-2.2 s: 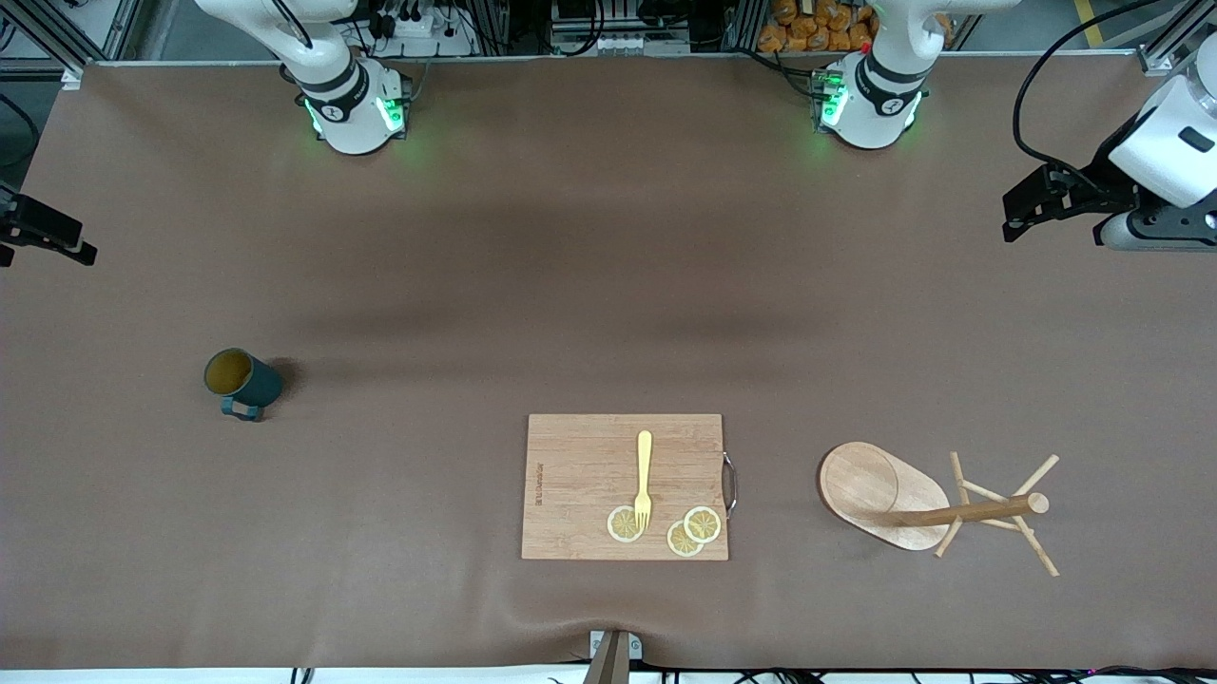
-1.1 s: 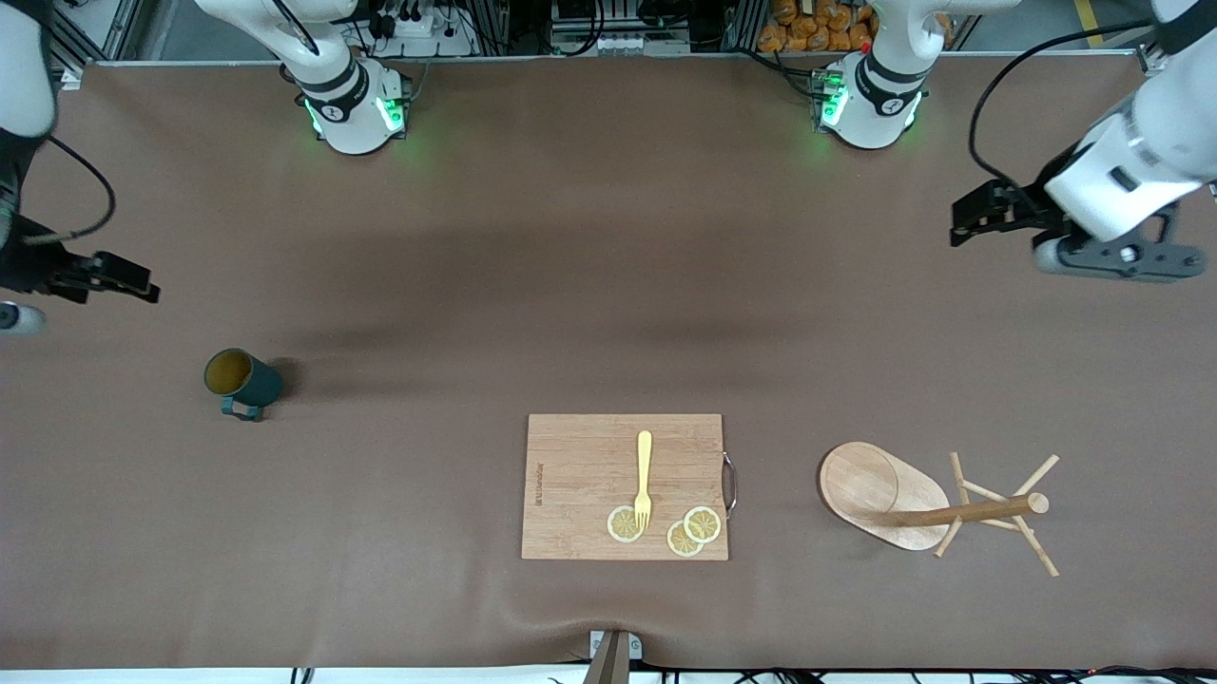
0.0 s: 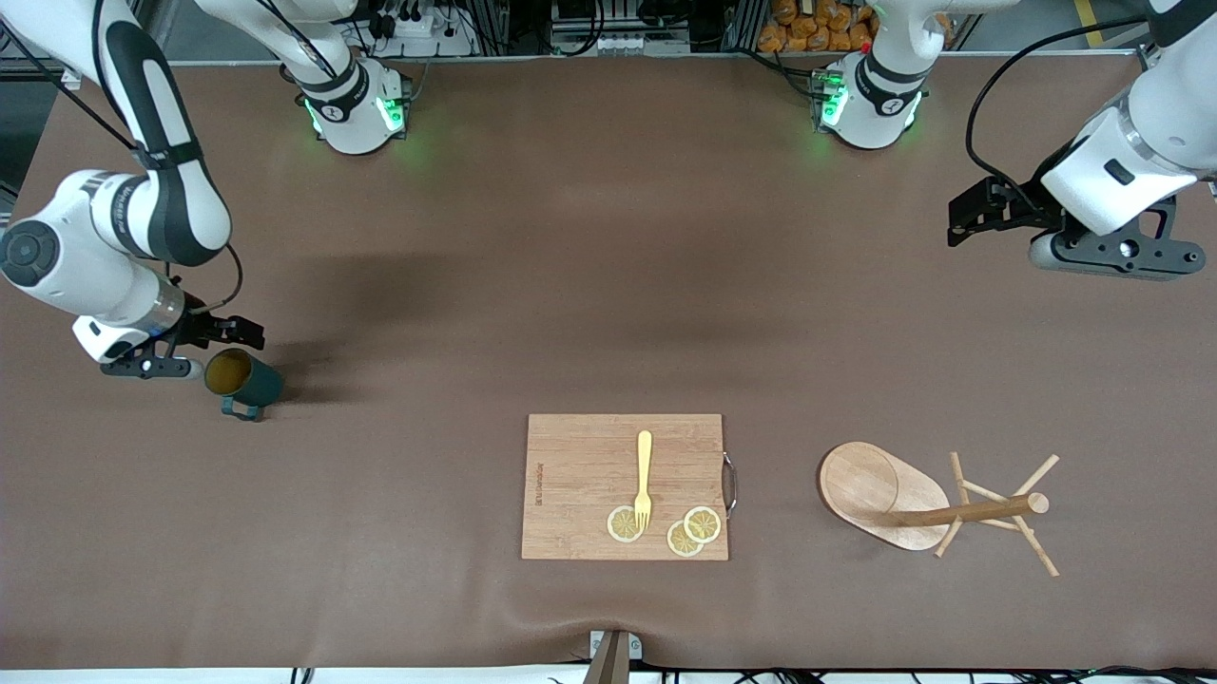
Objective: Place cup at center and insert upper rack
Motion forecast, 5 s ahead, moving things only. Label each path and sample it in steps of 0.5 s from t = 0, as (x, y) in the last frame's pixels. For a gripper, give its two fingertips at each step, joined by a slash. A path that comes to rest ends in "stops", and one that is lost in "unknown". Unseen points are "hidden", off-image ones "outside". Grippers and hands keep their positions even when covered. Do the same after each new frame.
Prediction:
dark teal cup: (243, 382) (243, 382) (243, 382) (259, 376) (295, 365) (398, 333) (473, 307) (525, 306) (578, 305) (603, 304) (609, 304)
robot's left gripper: (953, 240)/(1029, 248) (972, 247)/(1051, 252) (980, 242)/(1061, 248) (990, 240)/(1071, 245) (991, 242)/(1072, 246) (993, 242)/(1073, 246) (984, 241)/(1064, 246) (977, 239)/(1058, 245) (971, 240)/(1051, 247) (965, 245)/(1044, 251) (959, 247)/(1038, 255)
robot's right gripper: (205, 342)/(257, 343) (227, 361)/(274, 360) (253, 370)/(268, 370) (258, 371)/(261, 371) (305, 363)/(307, 364) (416, 335)/(418, 336) (492, 312)/(493, 314) (574, 320)/(575, 322) (606, 329)/(607, 331) (628, 314)/(629, 316) (627, 316)/(627, 318)

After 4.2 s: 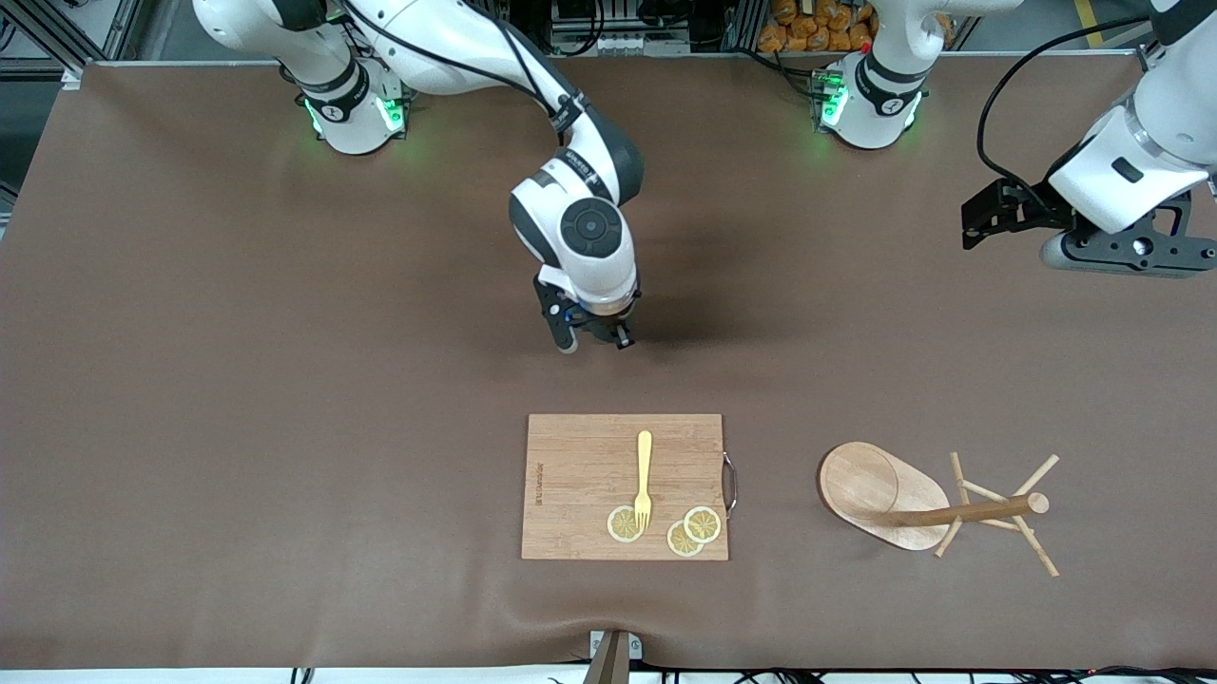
robot's left gripper: (967, 243)/(1047, 250) (963, 246)/(1042, 253) (953, 248)/(1032, 255) (942, 254)/(1020, 260) (901, 263)/(977, 266) (882, 273)/(957, 273) (758, 288)/(827, 283) (661, 279)/(726, 277) (589, 292)/(648, 283) (537, 282)/(590, 271) (526, 287)/(576, 275)
robot's right gripper: (615, 326)/(616, 328) (627, 314)/(628, 316) (626, 312)/(630, 323) (617, 298)/(634, 340) (599, 294)/(620, 340) (542, 295)/(571, 344) (440, 314)/(477, 361) (295, 325)/(346, 359) (116, 314)/(185, 323) (6, 267)/(86, 265) (60, 242)/(139, 237)

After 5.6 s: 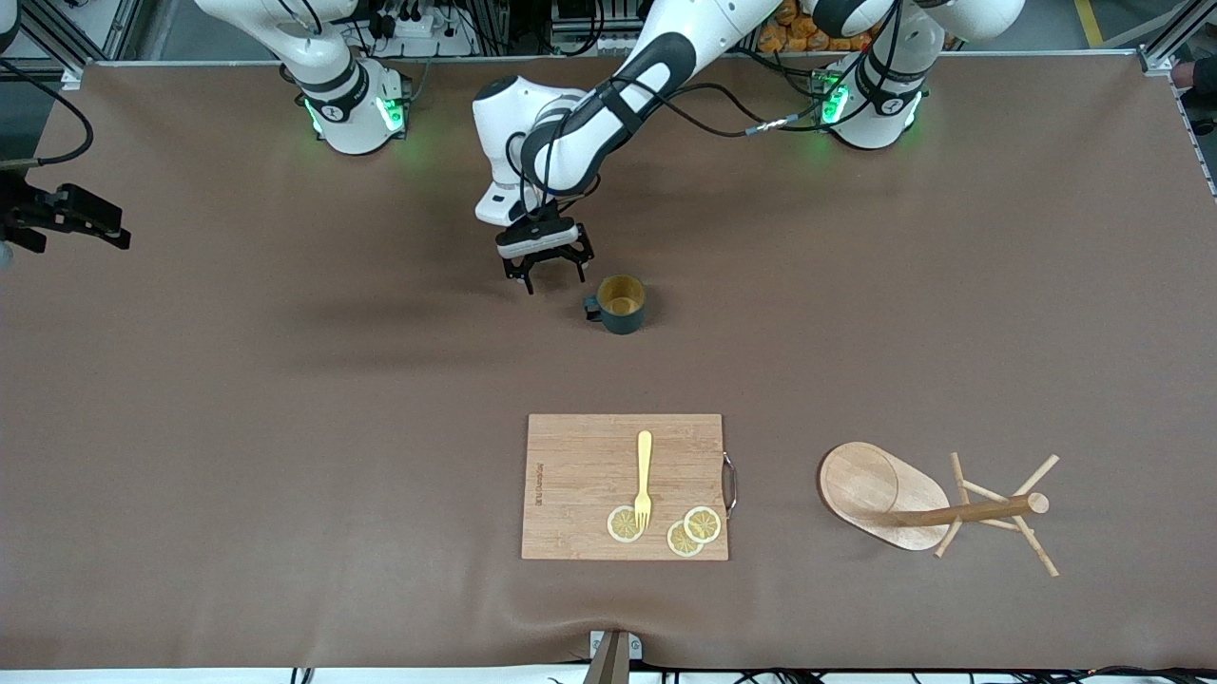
dark teal cup: (618, 304) (618, 304) (624, 308) (626, 308) (626, 308) (627, 310) (631, 313) (635, 316) (638, 319) (632, 324) (624, 327)
robot's left gripper: (533, 290)/(580, 278) (549, 300)/(595, 287) (554, 309)/(600, 294) (557, 311)/(601, 296) (551, 309)/(596, 295) (557, 318)/(602, 303) (562, 326)/(607, 311) (563, 329)/(608, 314) (567, 336)/(613, 320) (588, 339)/(602, 334) (591, 338)/(593, 337)

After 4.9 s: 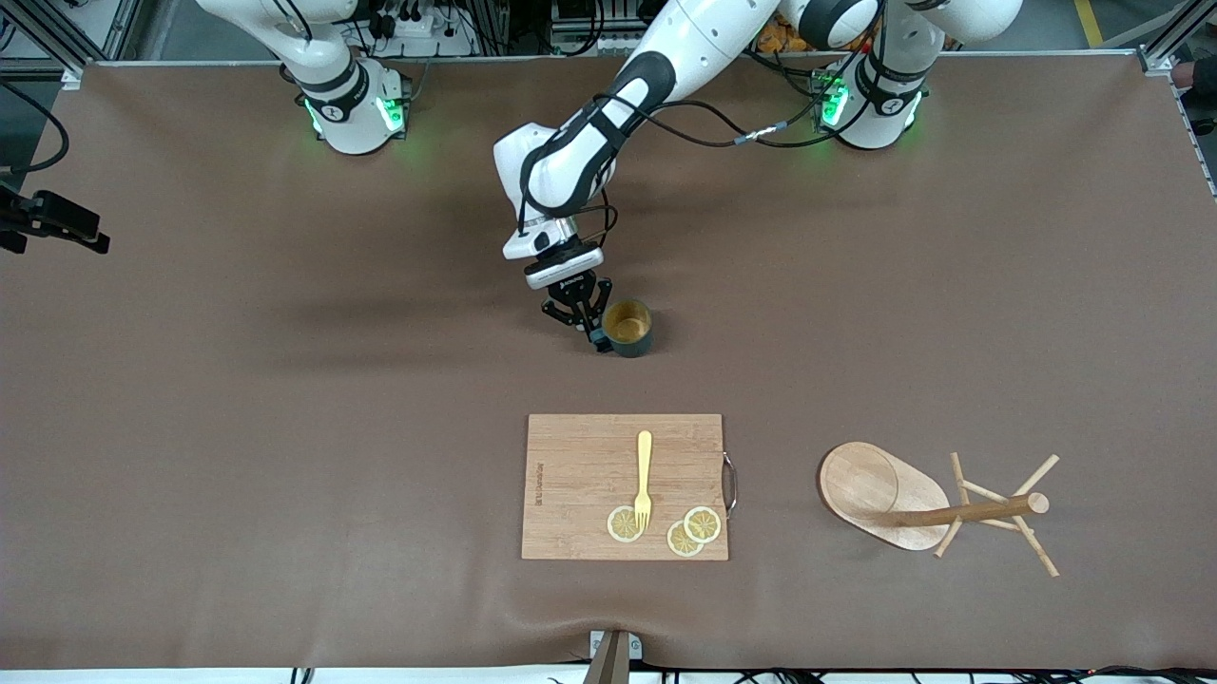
dark teal cup: (626, 327) (618, 326) (640, 328) (702, 349) (764, 369) (822, 371) (869, 376) (883, 387) (905, 406) (907, 424) (907, 442)
robot's left gripper: (593, 338)/(595, 337) (577, 334)/(579, 333) (593, 340)/(595, 339) (638, 362)/(640, 360) (710, 385)/(712, 384) (781, 394)/(782, 393) (848, 404)/(849, 402) (871, 410)/(872, 408) (903, 427)/(904, 426) (948, 450)/(948, 449) (928, 463)/(927, 462)

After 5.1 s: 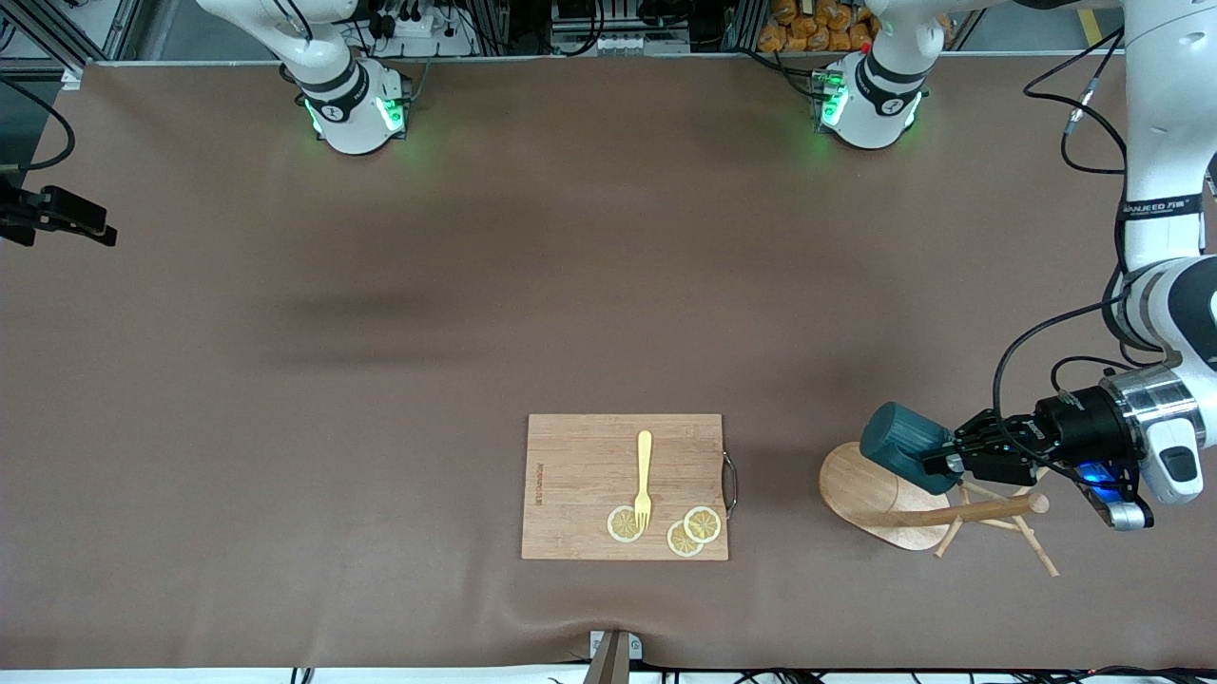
dark teal cup: (907, 447) (925, 453) (945, 459) (954, 463) (968, 467) (966, 473) (960, 481) stops
robot's left gripper: (925, 466)/(925, 465) (942, 472)/(941, 471) (963, 477)/(962, 476) (975, 483)/(974, 482) (996, 487)/(995, 485) (997, 488)/(996, 487) (1007, 496)/(1000, 487) (1046, 510)/(1010, 473) (1053, 481)/(1038, 449) (1056, 431)/(1075, 409) (1069, 369)/(1125, 360)

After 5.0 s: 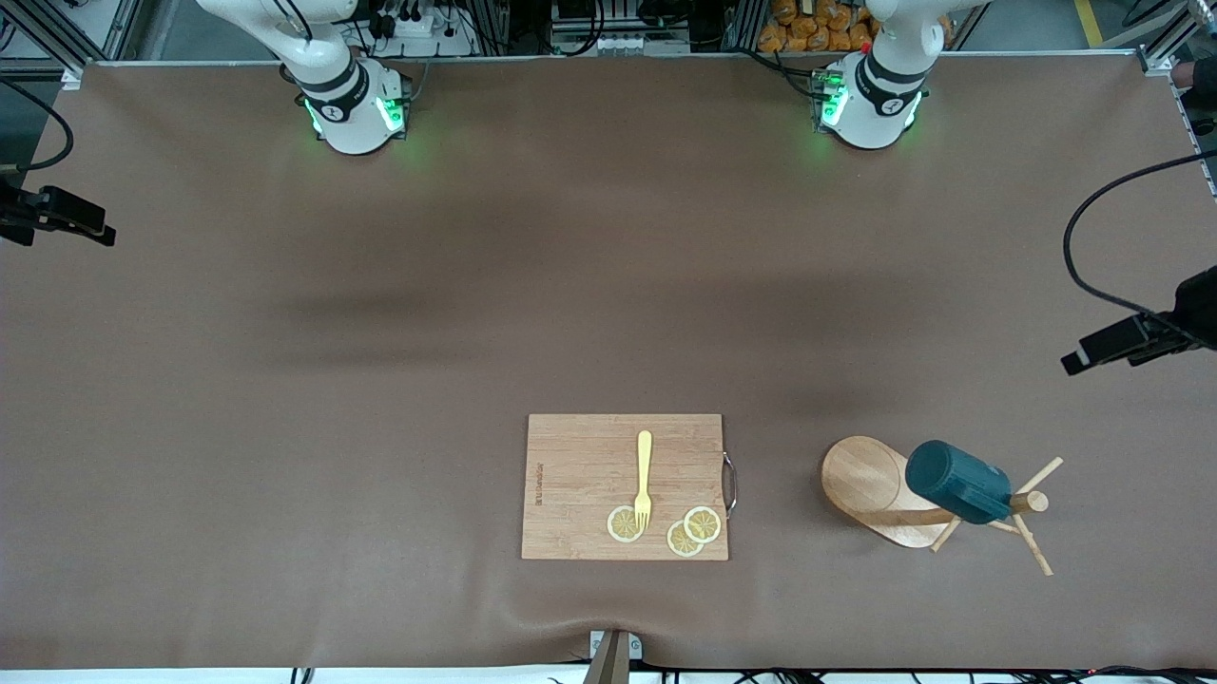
robot's left gripper: (1069, 370)/(1125, 360) (1064, 305)/(1136, 304) (1024, 237)/(1105, 241) (1013, 215)/(1097, 218) (1039, 216)/(1120, 216) (1053, 219)/(1135, 216) (1051, 222)/(1132, 219) (1051, 223)/(1132, 220) (1047, 226)/(1128, 223) (1035, 230)/(1116, 229) (1025, 234)/(1106, 234)

